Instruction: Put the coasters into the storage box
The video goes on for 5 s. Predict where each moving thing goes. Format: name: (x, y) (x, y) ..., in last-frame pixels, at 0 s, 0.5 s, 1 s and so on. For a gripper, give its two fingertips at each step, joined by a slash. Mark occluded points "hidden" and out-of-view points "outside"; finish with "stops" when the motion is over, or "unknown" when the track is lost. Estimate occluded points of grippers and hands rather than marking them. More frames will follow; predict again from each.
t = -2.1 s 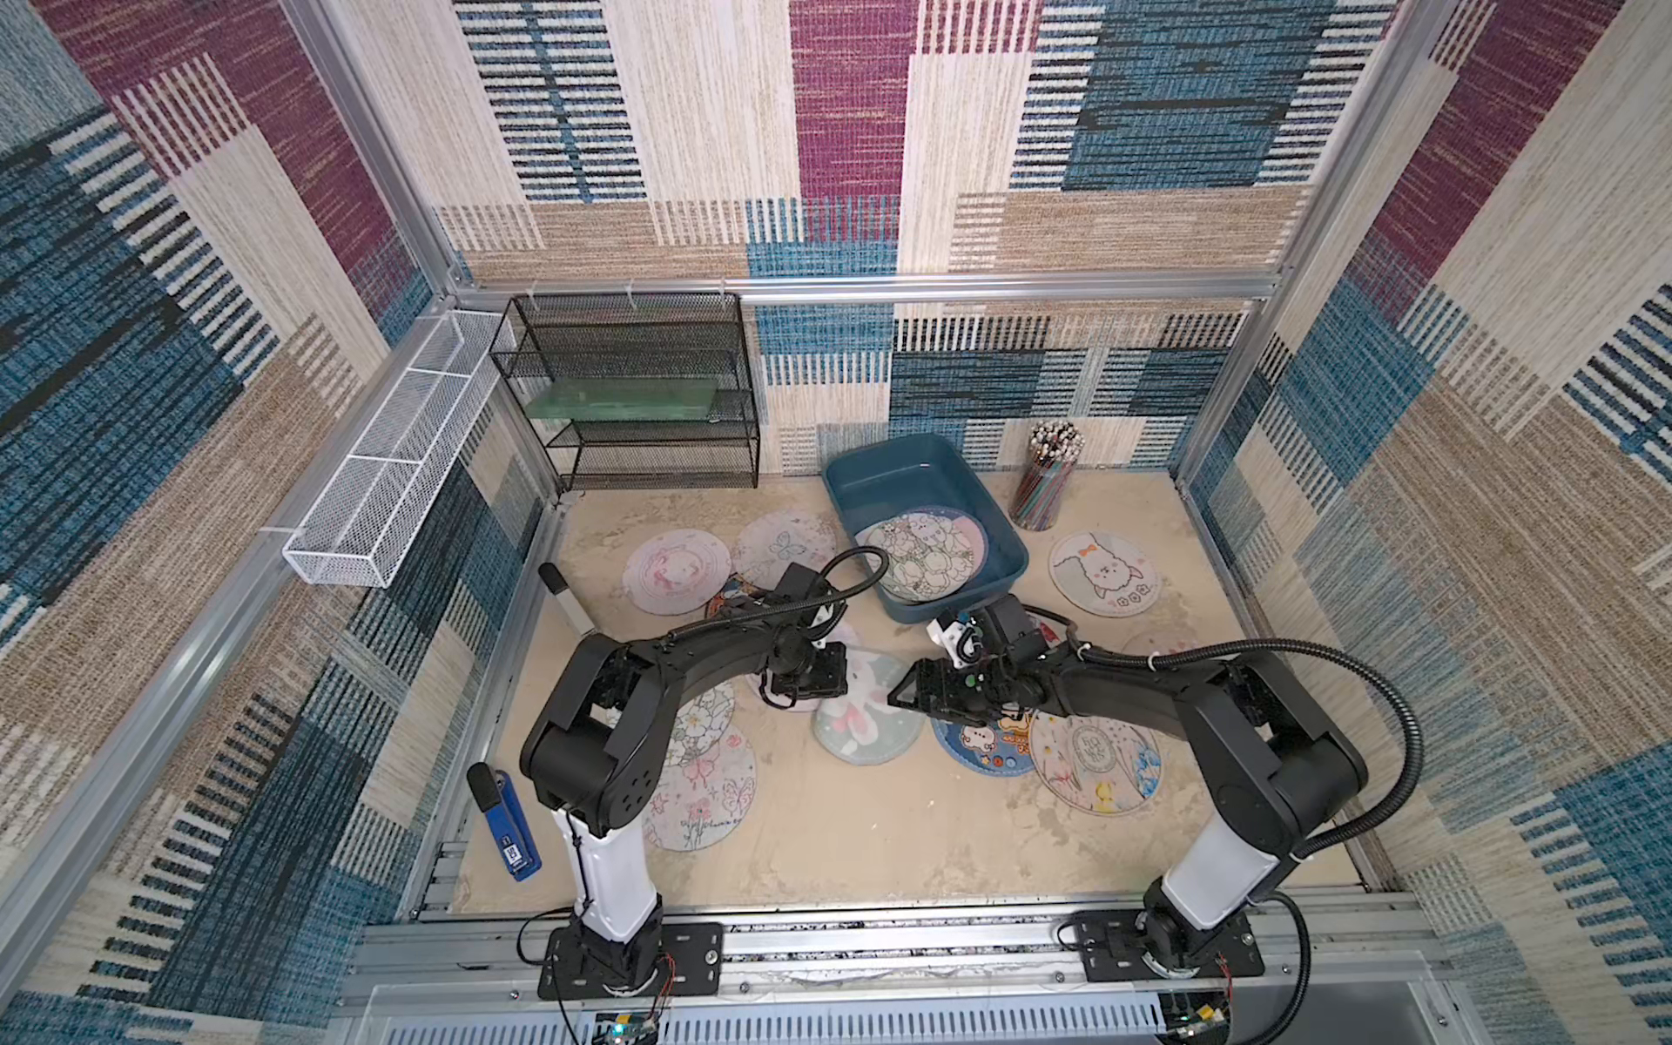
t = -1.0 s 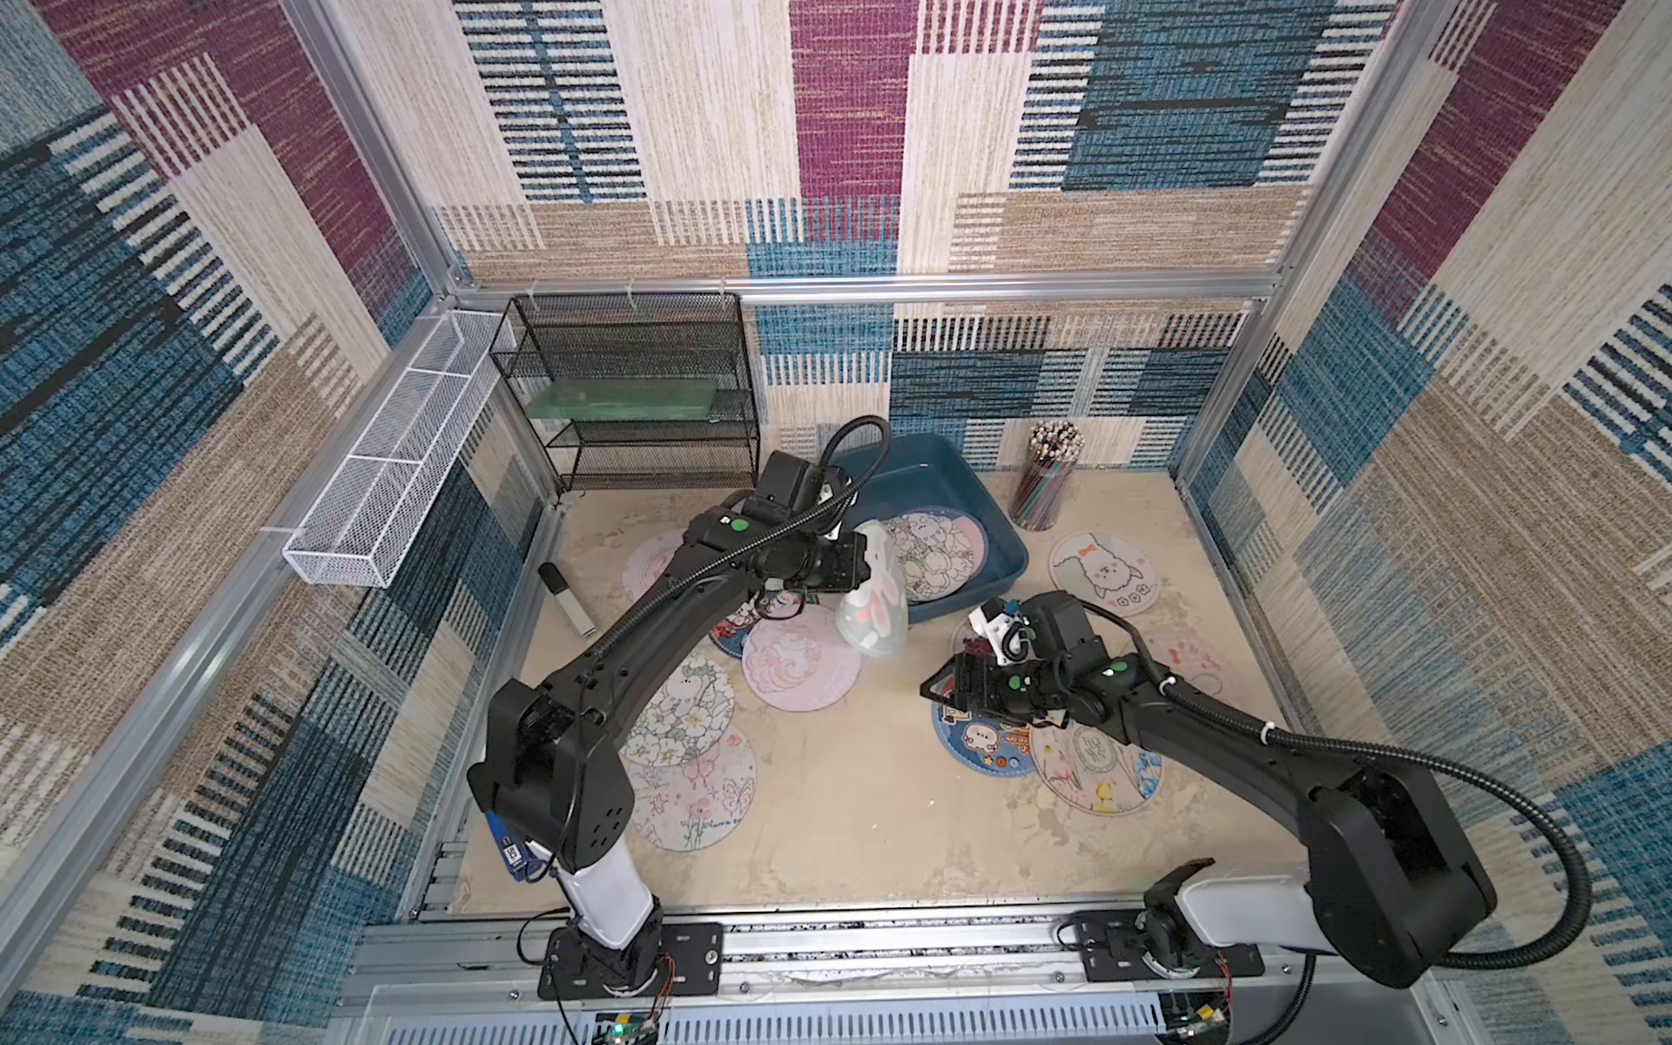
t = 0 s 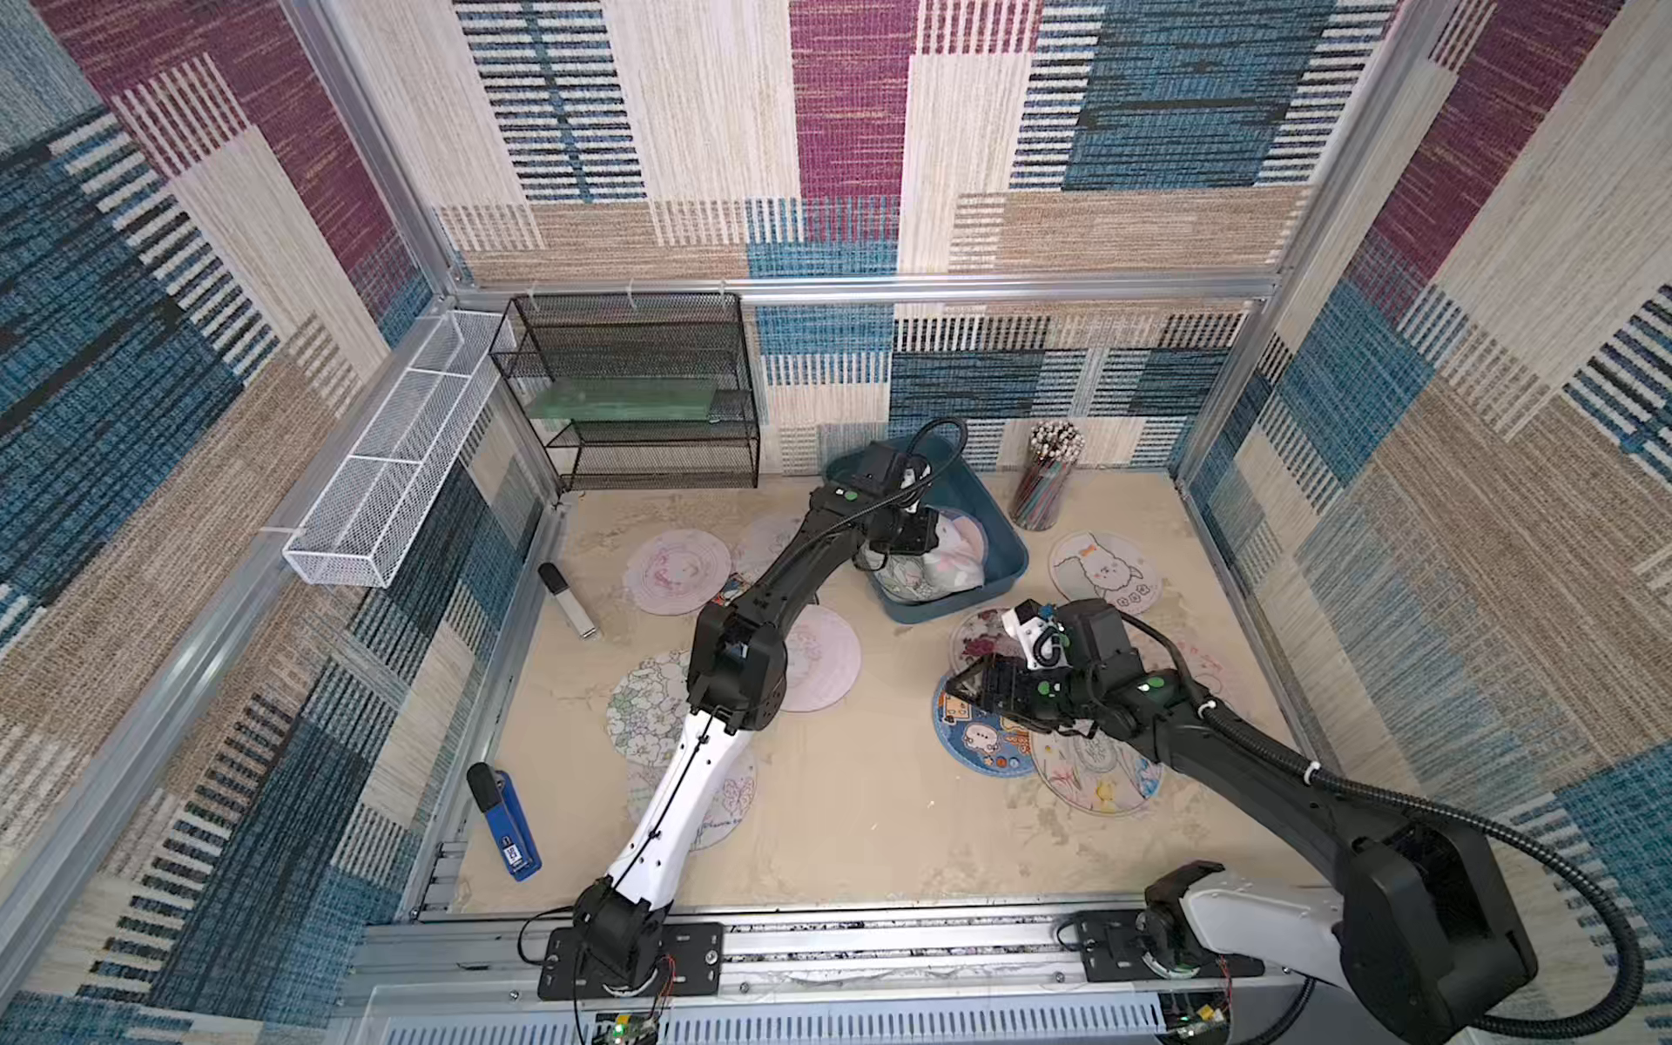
robot's left gripper: (937, 540)/(938, 540) (896, 538)/(930, 542) (886, 516)/(926, 520) (861, 559)/(903, 563) (860, 643)/(902, 646) (886, 672)/(928, 673) (913, 661)/(952, 660) (929, 655)/(968, 655) (932, 660)/(970, 661) stops
robot's right gripper: (948, 687)/(986, 704) (946, 688)/(985, 706) (945, 688)/(984, 706) (946, 692)/(987, 709) (991, 676)/(1041, 700) (1049, 634)/(1100, 664) (1036, 627)/(1082, 651) (1020, 626)/(1063, 644) (1032, 638)/(1076, 660) (1031, 655)/(1071, 674) (1014, 660)/(1052, 678)

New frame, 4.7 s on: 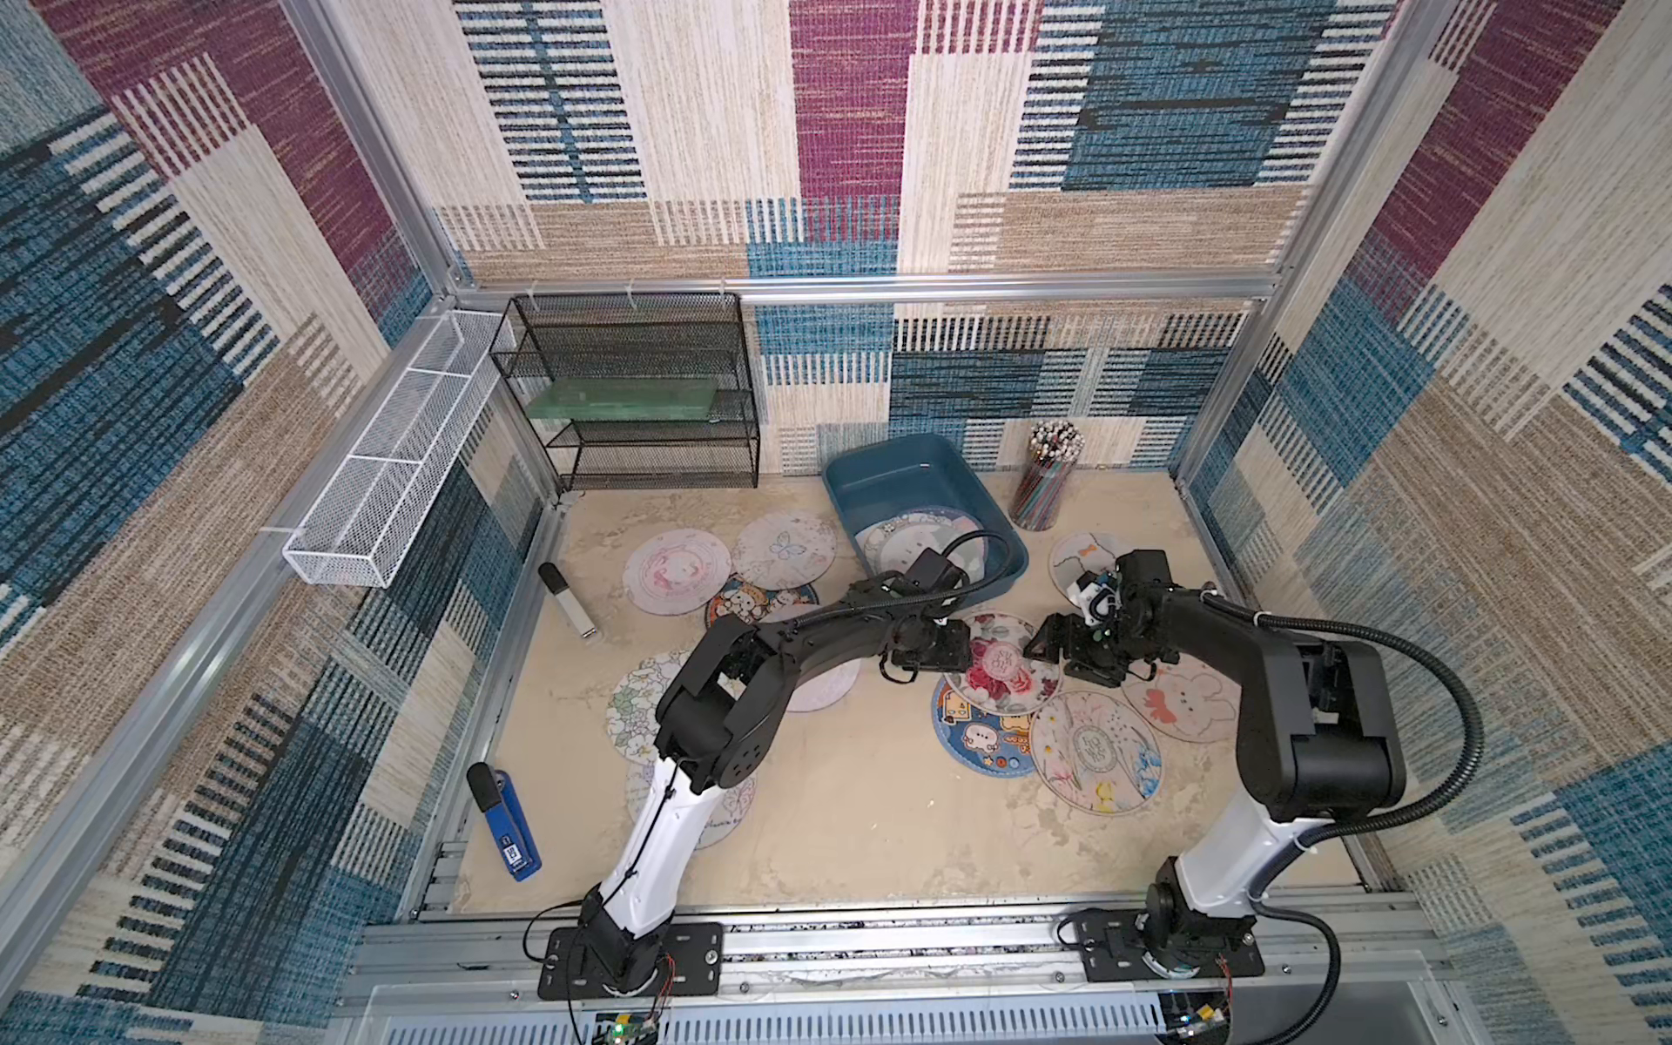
red rose floral coaster: (1003, 664) (999, 661) (1000, 663) (1014, 661) (984, 600) (947, 531) (927, 503) (925, 523) (923, 543) stops
robot's left gripper: (941, 662)/(971, 663) (942, 663)/(971, 664) (942, 664)/(971, 665) (935, 670)/(968, 671) (893, 651)/(933, 649) (834, 685)/(876, 680) (805, 699)/(848, 692) (802, 697)/(845, 689) (802, 691)/(844, 683) (782, 689)/(825, 678) (728, 661)/(769, 646)
robot's right gripper: (1025, 660)/(1065, 678) (1011, 660)/(1048, 678) (1023, 666)/(1041, 676) (1038, 669)/(1045, 673) (1040, 612)/(1046, 615) (979, 520)/(984, 523) (920, 501)/(925, 504) (939, 538)/(949, 545) (943, 538)/(975, 554) (936, 541)/(982, 557) (864, 606)/(915, 609)

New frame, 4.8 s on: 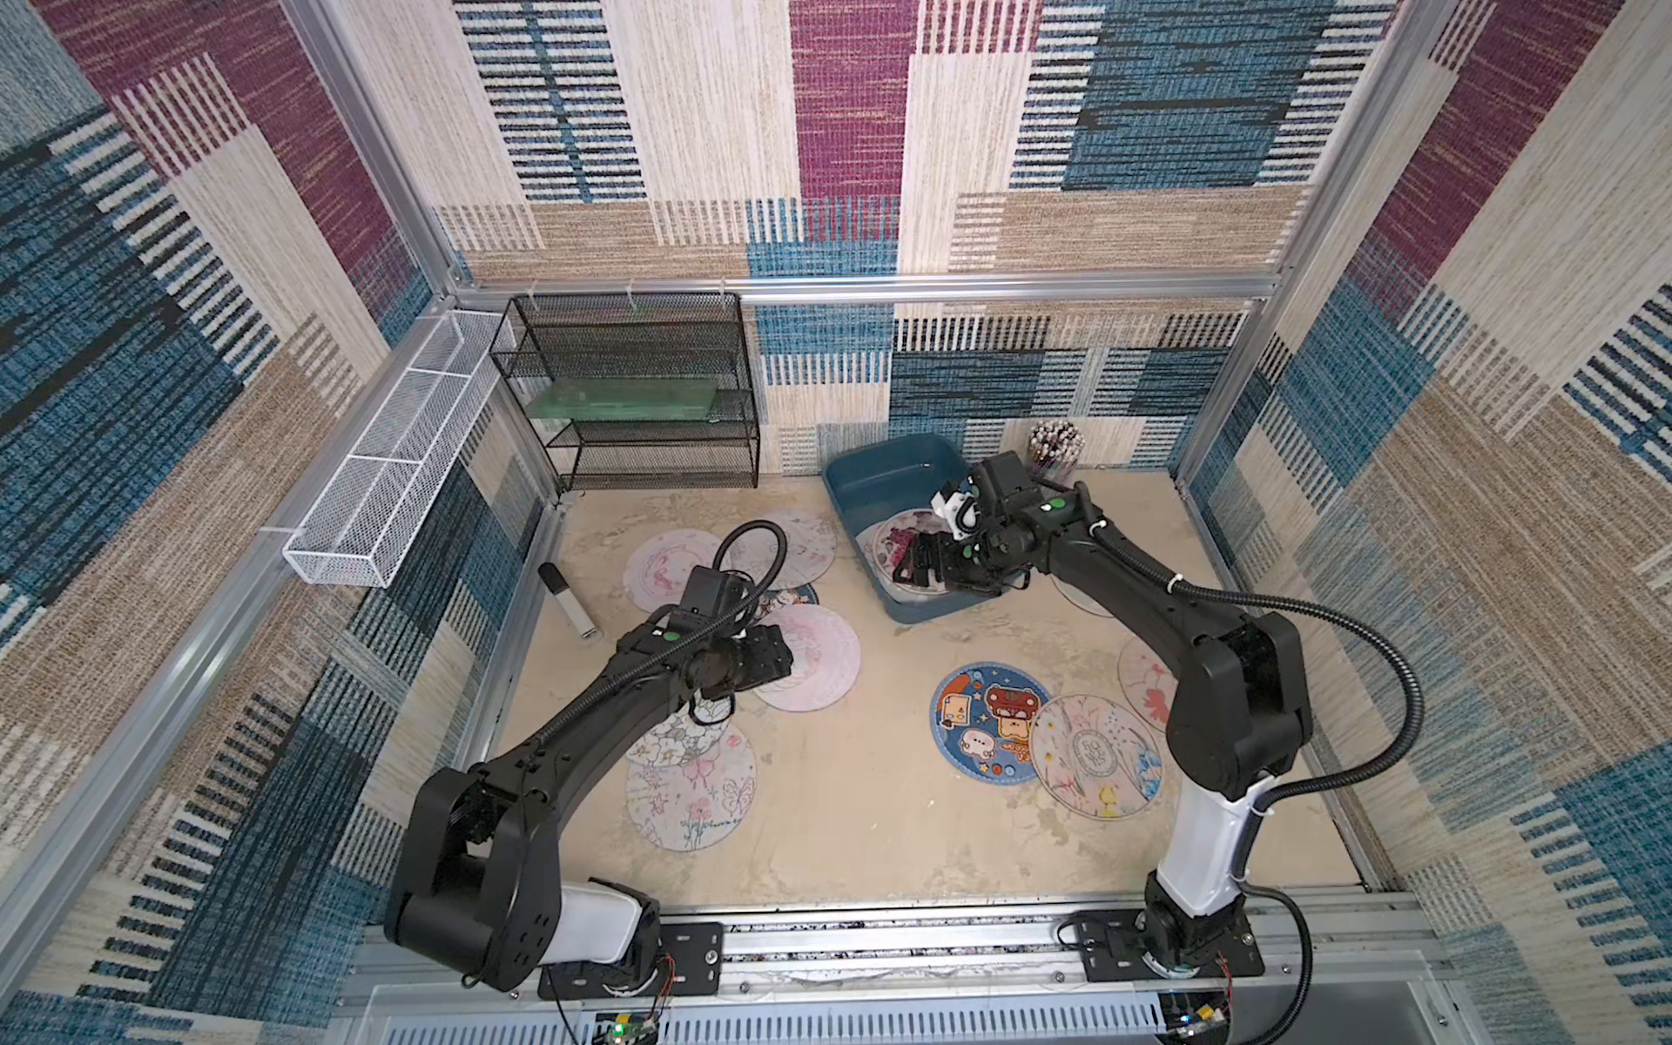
plain light pink coaster: (802, 658) (802, 658) (804, 658) (809, 658) (816, 657) (821, 656) (823, 656) (822, 656) (820, 656) (822, 635) (835, 591)
robot's left gripper: (747, 672)/(789, 657) (727, 658)/(767, 645) (740, 664)/(778, 652) (753, 666)/(790, 657) (768, 680)/(804, 671) (760, 676)/(795, 667) (769, 670)/(800, 663) (771, 670)/(801, 663) (780, 668)/(794, 665) (793, 642)/(793, 642) (819, 592)/(820, 592)
robot's right gripper: (897, 575)/(946, 584) (845, 628)/(895, 628) (846, 636)/(894, 637) (854, 640)/(902, 642) (859, 647)/(910, 650) (854, 653)/(897, 654) (845, 652)/(887, 652) (839, 653)/(879, 653) (837, 654)/(877, 654) (853, 662)/(898, 666) (888, 647)/(933, 657)

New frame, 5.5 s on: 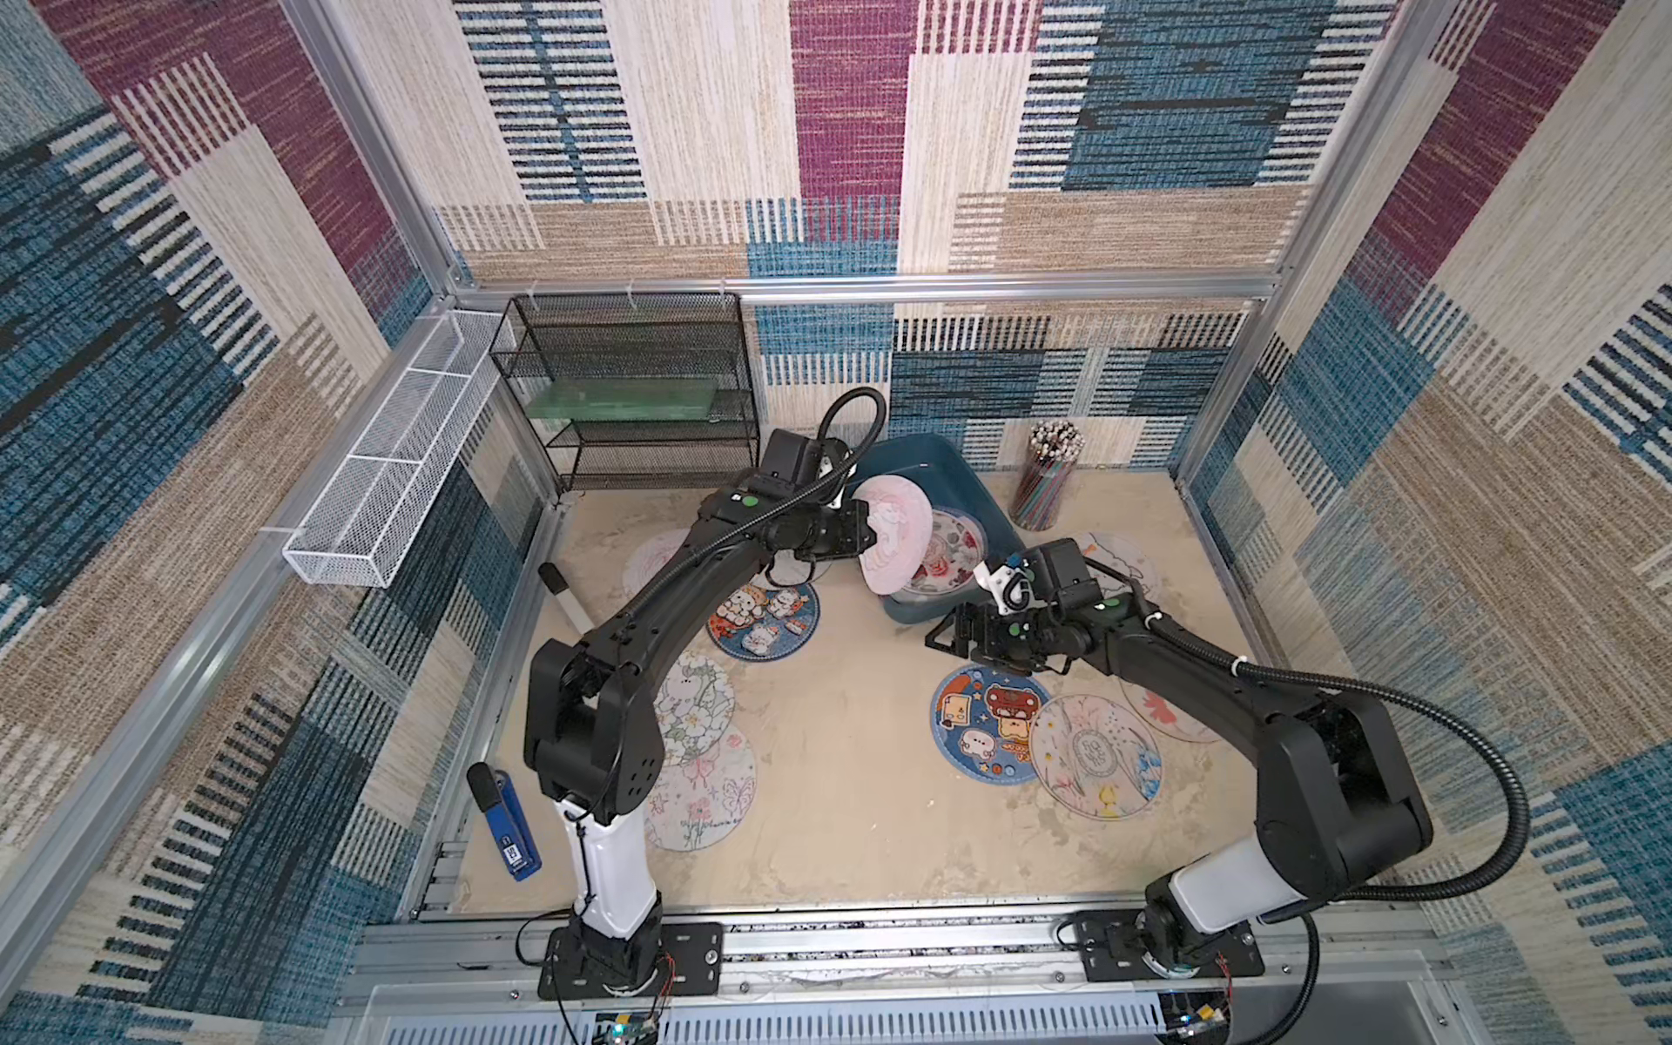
plain light pink coaster: (891, 533) (945, 534) (927, 540) (914, 546) stops
blue cartoon bear coaster: (993, 724) (993, 724) (993, 724) (993, 724) (993, 724) (993, 724) (993, 724) (987, 740) (972, 781) (972, 802) (972, 802)
robot's left gripper: (874, 538)/(875, 538) (930, 537)/(931, 537) (909, 547)/(914, 548) (877, 539)/(911, 546) (869, 539)/(906, 545) (859, 600)/(897, 602) (849, 663)/(889, 661) (846, 674)/(889, 671) (843, 683)/(886, 680) (854, 697)/(896, 695) (891, 740)/(932, 746)
robot's right gripper: (928, 640)/(971, 655) (958, 635)/(1000, 654) (966, 636)/(1008, 656) (965, 640)/(1006, 661) (964, 643)/(1006, 665) (982, 653)/(1031, 675) (999, 666)/(1056, 680) (983, 680)/(1040, 685) (928, 713)/(982, 715) (933, 718)/(987, 727) (989, 801)/(1045, 831)

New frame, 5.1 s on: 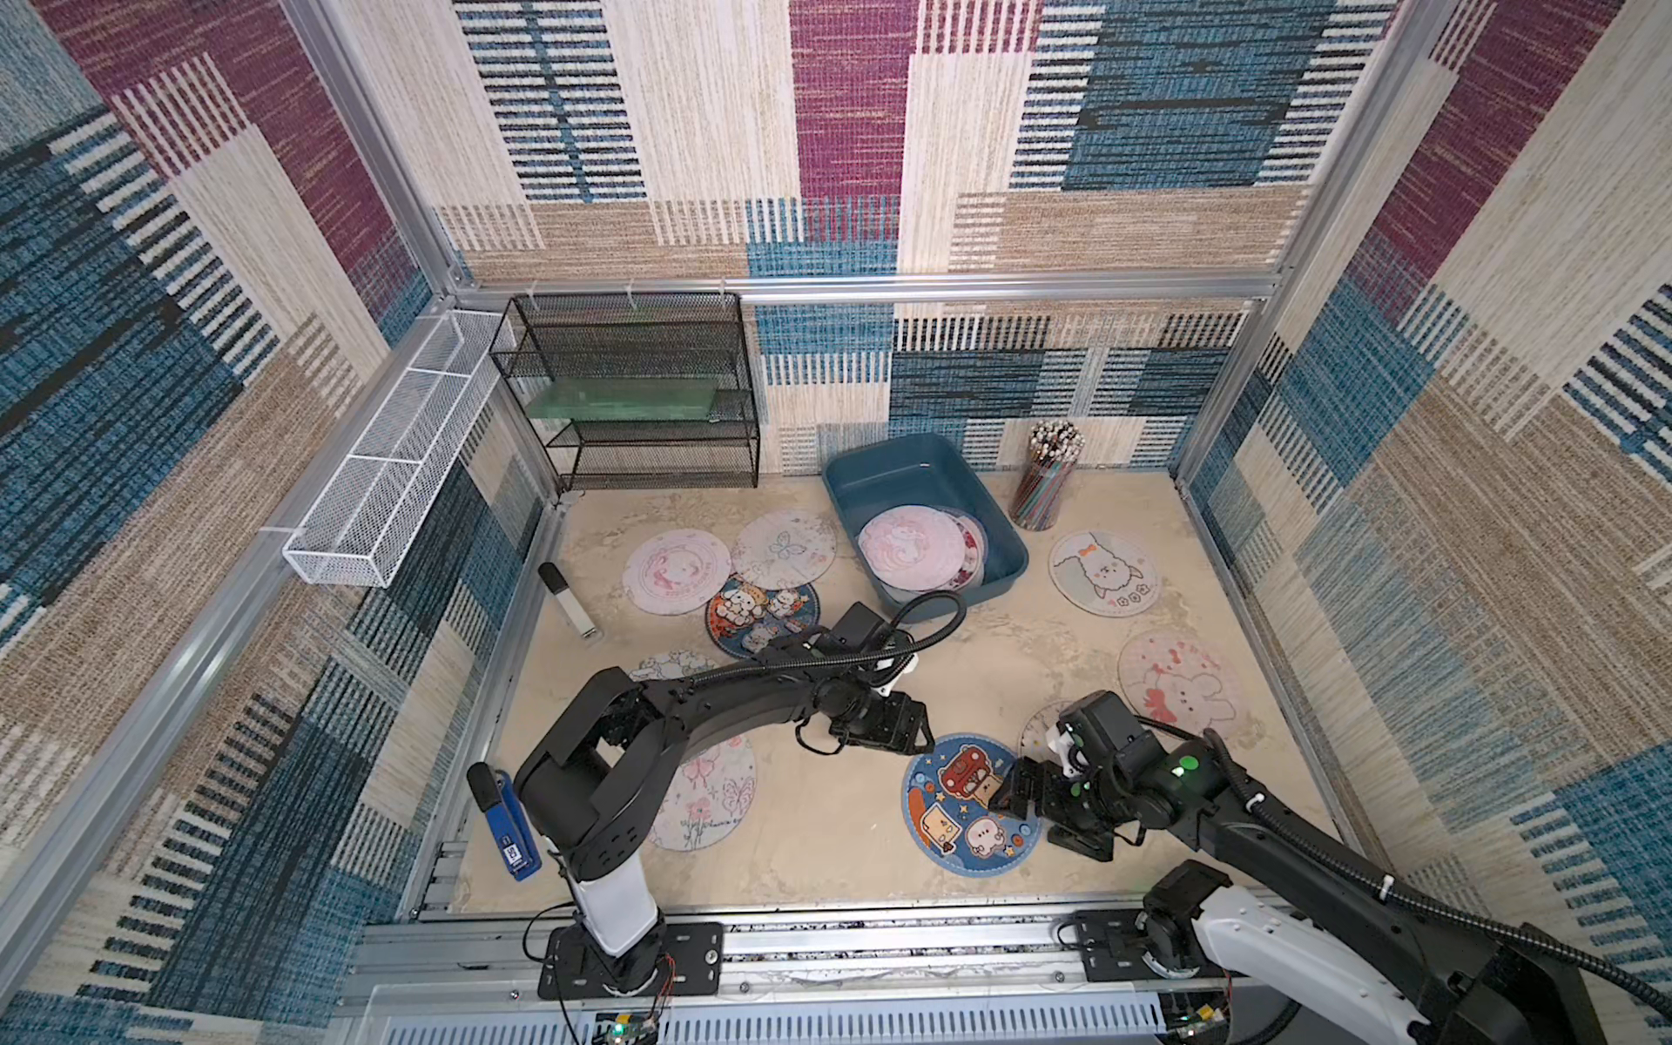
blue cartoon bear coaster: (972, 802) (950, 786) (929, 771) (922, 765) (922, 765) (918, 768) (913, 770) (910, 757) (907, 734) (908, 698) (932, 613)
robot's left gripper: (890, 741)/(931, 748) (884, 742)/(926, 750) (862, 738)/(906, 747) (842, 745)/(877, 750) (855, 758)/(882, 761) (860, 761)/(886, 764) (860, 761)/(886, 764) (862, 761)/(886, 764) (876, 757)/(879, 758) (898, 692)/(899, 692) (923, 604)/(924, 604)
robot's right gripper: (991, 807)/(1048, 837) (971, 806)/(1023, 836) (941, 772)/(994, 791) (955, 757)/(1009, 772) (947, 761)/(999, 769) (948, 765)/(995, 773) (939, 765)/(984, 773) (932, 763)/(976, 771) (928, 760)/(972, 768) (935, 737)/(984, 748) (945, 722)/(994, 737)

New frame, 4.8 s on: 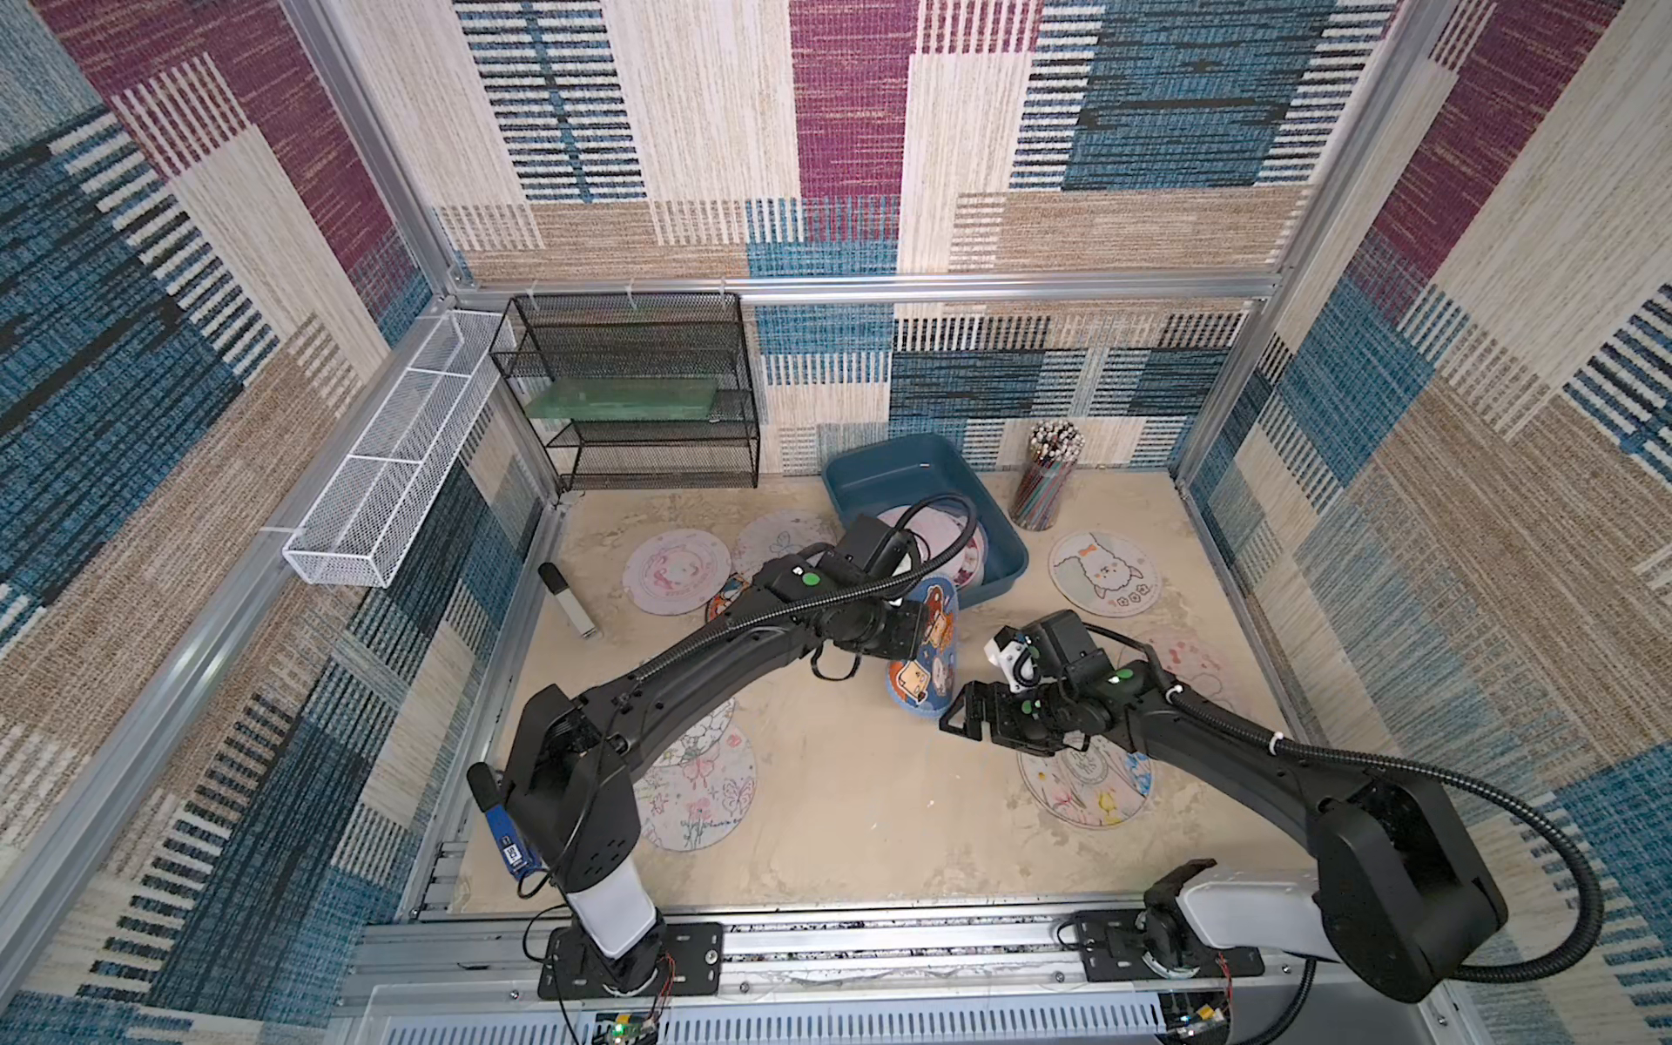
blue cartoon bear coaster: (922, 645) (946, 564) (954, 530) (927, 551) stops
robot's left gripper: (914, 639)/(915, 639) (941, 560)/(942, 560) (941, 528)/(942, 528) (903, 545)/(918, 546) (883, 522)/(922, 527) (866, 535)/(908, 540) (769, 617)/(815, 614) (652, 689)/(703, 665) (607, 716)/(657, 682) (600, 724)/(649, 693) (630, 705)/(679, 683)
robot's right gripper: (941, 724)/(991, 738) (948, 721)/(996, 736) (955, 718)/(1003, 735) (956, 716)/(1004, 734) (953, 713)/(1001, 732) (943, 710)/(992, 729) (913, 705)/(958, 719) (892, 700)/(937, 710) (894, 699)/(938, 708) (900, 690)/(942, 701) (913, 684)/(955, 697)

